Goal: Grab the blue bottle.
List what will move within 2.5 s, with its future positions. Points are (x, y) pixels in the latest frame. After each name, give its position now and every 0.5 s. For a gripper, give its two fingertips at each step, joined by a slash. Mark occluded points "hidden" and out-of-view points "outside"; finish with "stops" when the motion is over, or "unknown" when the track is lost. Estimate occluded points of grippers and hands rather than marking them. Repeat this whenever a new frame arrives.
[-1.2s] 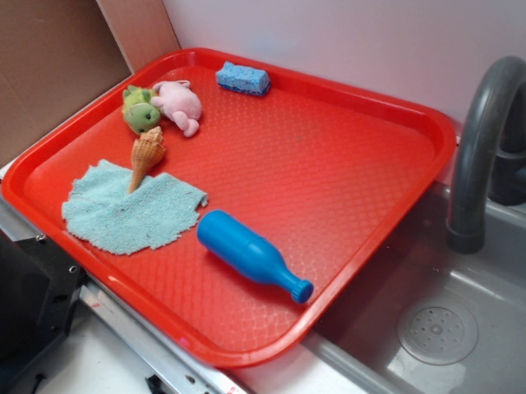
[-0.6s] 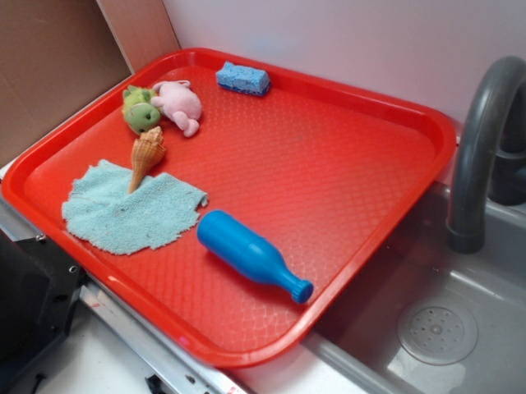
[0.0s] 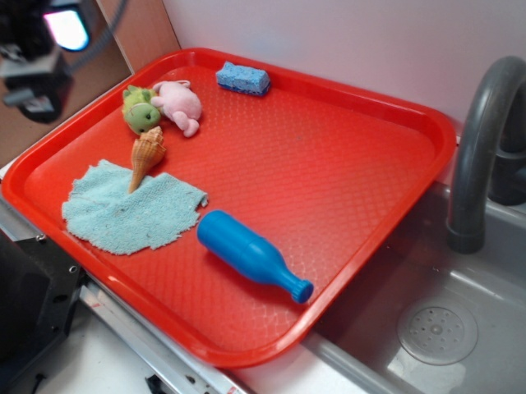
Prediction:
blue plastic bottle: (250, 254) (250, 254) (250, 254) (244, 227) (233, 182) (225, 146)
robot's right gripper: (98, 48)/(78, 100) (180, 98)/(144, 155) (223, 166)/(187, 220) (235, 220)/(198, 272) (238, 230)/(209, 272) (171, 123)/(162, 155)

